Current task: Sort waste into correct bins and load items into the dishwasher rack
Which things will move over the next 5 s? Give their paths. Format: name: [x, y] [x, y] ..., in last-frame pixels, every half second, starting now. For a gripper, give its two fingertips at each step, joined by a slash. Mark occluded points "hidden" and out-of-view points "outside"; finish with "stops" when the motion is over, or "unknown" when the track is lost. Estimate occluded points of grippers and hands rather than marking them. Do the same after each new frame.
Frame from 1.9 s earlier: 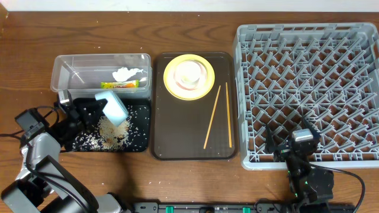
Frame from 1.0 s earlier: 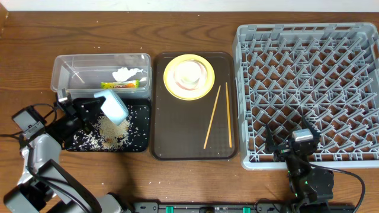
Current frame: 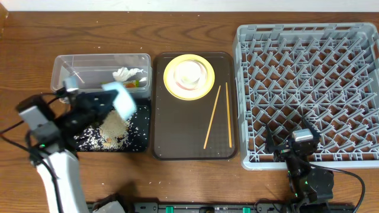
light blue bowl: [121, 100] [167, 118] [184, 125] [182, 125] hidden [189, 125] [191, 127] [185, 128] [181, 127] stops
robot's left gripper: [120, 92]/[120, 92] [188, 113]/[188, 113] [199, 126]/[199, 126] [192, 125]/[201, 127] [205, 123]/[207, 124] [198, 125]/[199, 125] [185, 127]/[186, 127] [169, 123]/[170, 123] [177, 110]/[178, 110] [196, 113]/[205, 113] [207, 114]/[216, 114]

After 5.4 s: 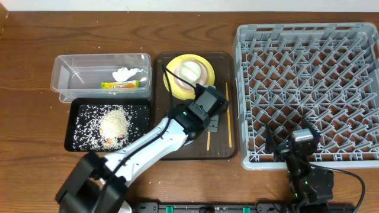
robot's left gripper: [204, 115]/[213, 116] [130, 89]/[147, 83] [101, 95]/[126, 81] stops
robot's right gripper: [267, 125]/[300, 119] [267, 125]/[300, 119] [267, 124]/[299, 119] [275, 111]/[309, 110] [213, 96]/[234, 94] [203, 108]/[210, 109] [207, 103]/[213, 103] [207, 99]/[213, 99] [207, 110]/[213, 110] [209, 114]/[214, 114] [209, 115]/[213, 115]

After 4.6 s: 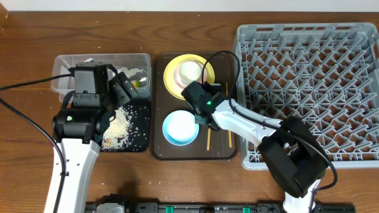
wooden chopstick: [210, 118] [212, 116] [213, 114] [228, 105] [249, 94] [255, 92] [252, 96] [249, 98] [249, 99] hidden hidden
robot's right gripper: [209, 114]/[214, 114] [210, 115]/[212, 115] [212, 115]/[212, 115] [226, 100]/[226, 100] [253, 89]/[253, 89] [257, 86]/[257, 86] [251, 87]/[259, 86] [236, 85]/[244, 85] [220, 92]/[227, 92] [221, 106]/[227, 106] [222, 108]/[232, 109]

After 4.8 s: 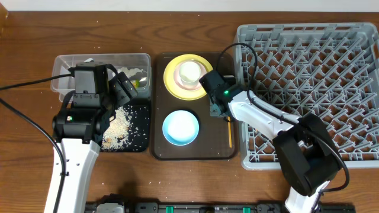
wooden chopstick: [229, 115] [229, 115] [224, 115] [221, 115] [219, 114] [229, 103] [242, 89] [259, 80] [261, 81] [257, 76] [250, 74]
robot's right gripper: [223, 108]/[229, 108] [220, 111]/[231, 112] [213, 113]/[224, 114] [215, 113]/[223, 113] [218, 112]/[220, 113] [220, 114]/[220, 114] [233, 85]/[233, 85] [260, 80]/[260, 80] [261, 80]/[261, 80] [256, 76]/[256, 76] [251, 73]/[257, 72]

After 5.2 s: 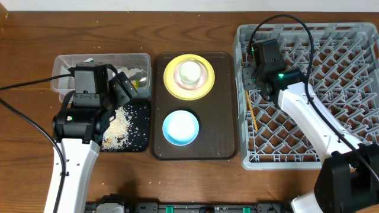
robot's right gripper: [251, 73]/[257, 72] [240, 76]/[245, 75] [195, 100]/[200, 98] [168, 126]/[174, 120] [167, 138]/[173, 133] [165, 141]/[171, 136] [165, 142]/[172, 136] [168, 145]/[173, 140] [170, 142]/[171, 141] [170, 137]/[171, 137] [173, 141]/[174, 140]

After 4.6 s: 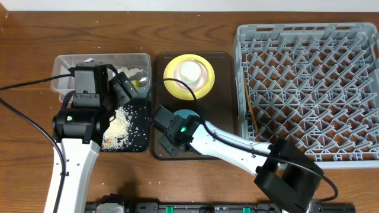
light blue bowl: [185, 127] [185, 128] [186, 128] [189, 128] [200, 109] [240, 56] [260, 32] [249, 38] [246, 40] [252, 43] [256, 46]
robot's right gripper: [172, 139]/[173, 139] [173, 141]/[174, 140] [174, 142]/[176, 141] [177, 141]/[177, 141] [180, 130]/[180, 130] [245, 55]/[245, 55] [265, 38]/[265, 38] [254, 45]/[254, 45] [250, 43]/[250, 43] [260, 46]/[260, 46] [275, 49]/[275, 49]

